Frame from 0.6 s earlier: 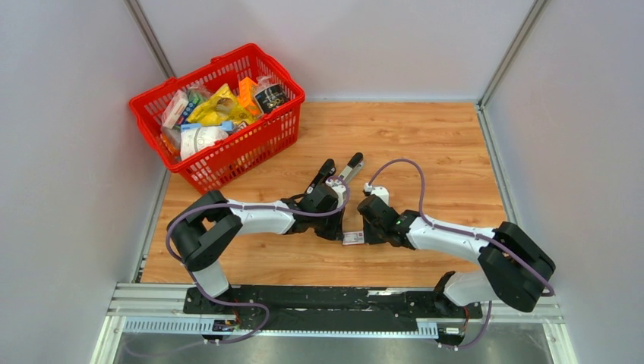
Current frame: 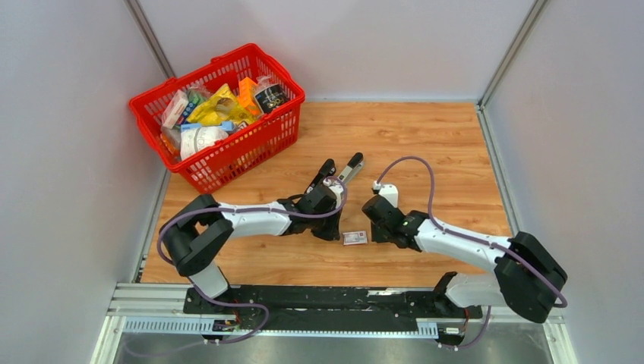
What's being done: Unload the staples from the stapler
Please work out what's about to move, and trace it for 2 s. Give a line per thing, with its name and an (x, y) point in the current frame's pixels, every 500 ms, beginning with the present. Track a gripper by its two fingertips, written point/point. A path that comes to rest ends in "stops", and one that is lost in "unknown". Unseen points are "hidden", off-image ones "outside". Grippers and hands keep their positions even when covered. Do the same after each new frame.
robot's left gripper: (339, 238)/(339, 238) (318, 213)/(332, 218) (289, 201)/(312, 210) (265, 197)/(289, 205) (244, 195)/(269, 204)
robot's right gripper: (374, 232)/(379, 232) (374, 216)/(401, 215) (381, 197)/(413, 196) (389, 188)/(423, 189) (395, 179)/(429, 181)

